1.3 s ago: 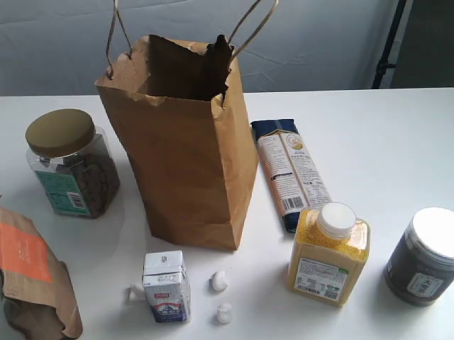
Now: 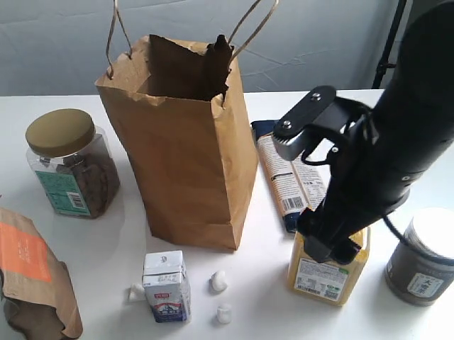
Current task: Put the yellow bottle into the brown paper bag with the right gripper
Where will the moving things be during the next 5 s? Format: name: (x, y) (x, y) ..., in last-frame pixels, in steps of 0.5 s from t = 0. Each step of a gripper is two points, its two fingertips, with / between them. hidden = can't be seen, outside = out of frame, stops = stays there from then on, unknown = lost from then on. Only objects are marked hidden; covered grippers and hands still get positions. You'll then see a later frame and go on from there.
yellow bottle with white cap: (329, 255) (314, 232) (238, 123) (184, 36) (190, 54) hidden hidden hidden hidden hidden hidden
brown paper bag with handles: (184, 140) (184, 140) (184, 140) (184, 140) (184, 140) (190, 142) (195, 143) stops
robot's right gripper: (313, 258)/(358, 196) (314, 265)/(335, 233) (211, 146)/(254, 110) outside (168, 63)/(206, 47) (157, 17)/outside outside outside outside stops

